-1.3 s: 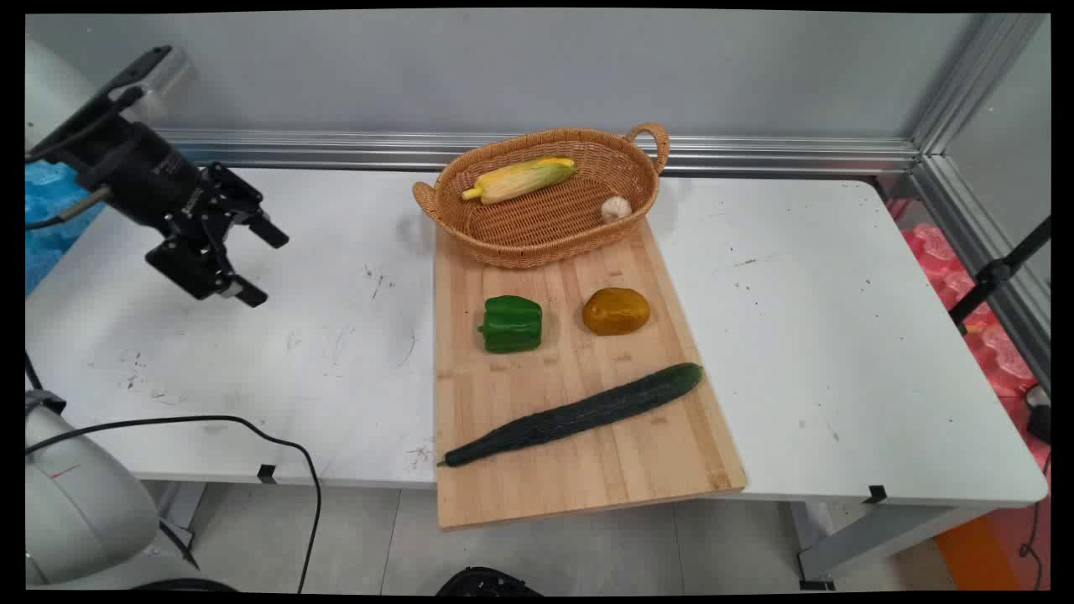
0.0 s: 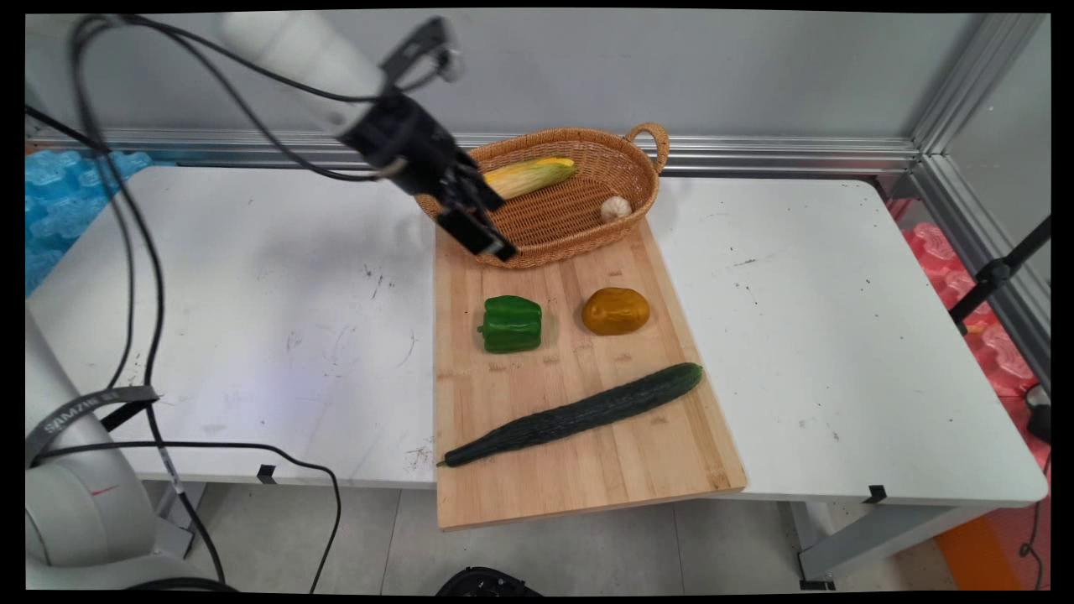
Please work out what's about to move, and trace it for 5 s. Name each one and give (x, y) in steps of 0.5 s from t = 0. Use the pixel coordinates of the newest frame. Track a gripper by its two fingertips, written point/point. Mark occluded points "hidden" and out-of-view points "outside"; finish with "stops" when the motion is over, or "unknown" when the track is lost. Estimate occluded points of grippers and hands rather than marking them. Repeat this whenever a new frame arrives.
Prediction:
yellow-brown potato: (616, 310) (616, 310) (616, 310) (616, 311) (617, 304) (609, 262) (577, 185) (552, 134) (565, 138) (577, 154) (588, 172)
black robot gripper: (508, 257)/(498, 205) (563, 283)/(552, 231) (595, 309)/(587, 257) (615, 329)/(608, 281) (622, 323)/(615, 285) (614, 280)/(607, 243) (583, 197)/(578, 166) (562, 147)/(557, 119) (575, 149)/(570, 122) (587, 164)/(582, 137) (599, 180)/(593, 155)

